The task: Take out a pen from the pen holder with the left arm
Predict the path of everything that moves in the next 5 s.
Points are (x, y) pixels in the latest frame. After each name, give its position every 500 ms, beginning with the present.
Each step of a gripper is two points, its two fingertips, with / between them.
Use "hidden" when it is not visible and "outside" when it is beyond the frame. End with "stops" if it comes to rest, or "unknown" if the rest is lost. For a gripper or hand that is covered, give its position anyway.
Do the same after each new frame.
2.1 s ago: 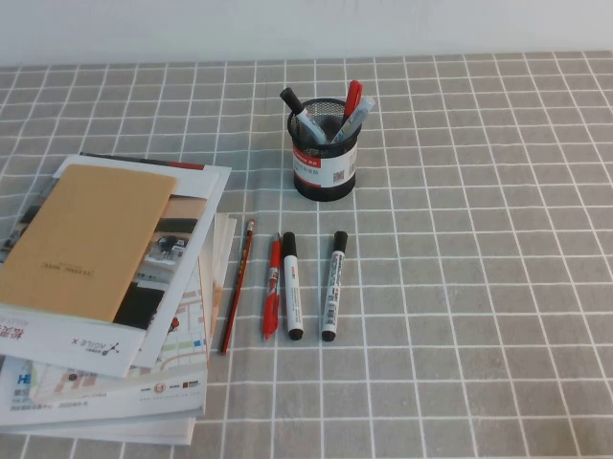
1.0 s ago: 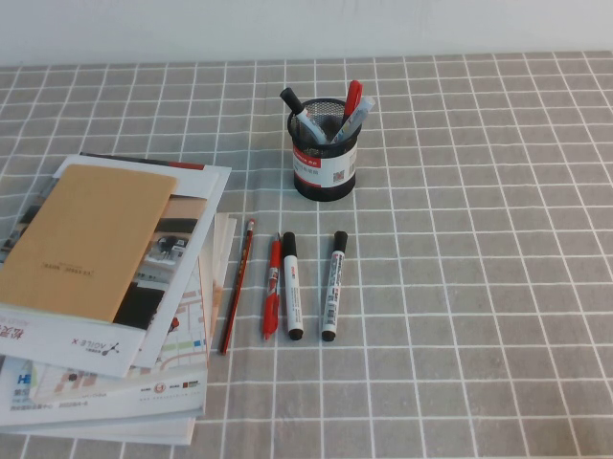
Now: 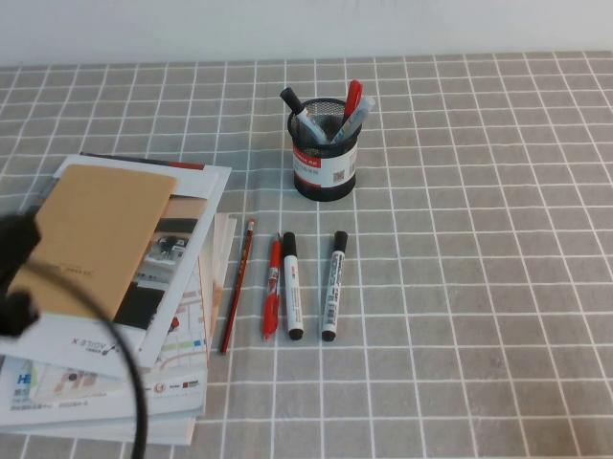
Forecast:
white marker with black cap: (314, 130) (314, 130) (314, 130) (315, 130) (316, 129) (318, 128) (319, 104) (321, 74) (331, 137) (344, 224) (356, 311)
black robot gripper: outside (180, 129)/(186, 146) (244, 92)/(257, 107) (270, 84)/(283, 98) (282, 87)/(293, 98) (294, 89)/(303, 98) (297, 63)/(305, 72) (298, 31)/(306, 38) (317, 89)/(327, 96) (341, 171)/(352, 175) (365, 253)/(377, 255)

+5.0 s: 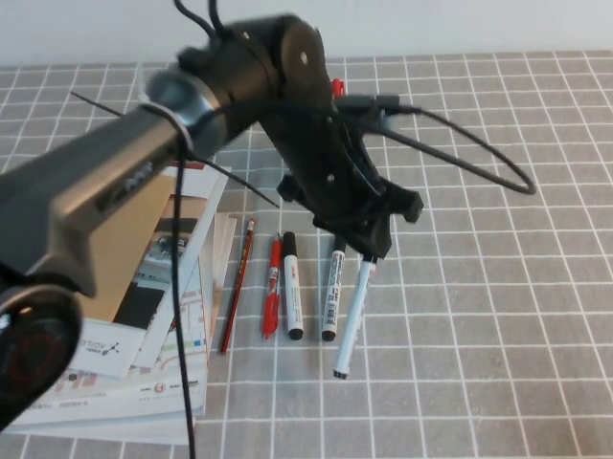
white marker with black cap: (356, 311) (368, 294) (360, 280) (357, 287) stops
black robot gripper: (365, 253)/(377, 255) (367, 243)/(380, 244) (360, 234)/(374, 235) (346, 241)/(369, 242) (337, 234)/(363, 236) (336, 221)/(355, 227) (242, 312)/(246, 323) (146, 392)/(142, 411) outside outside outside

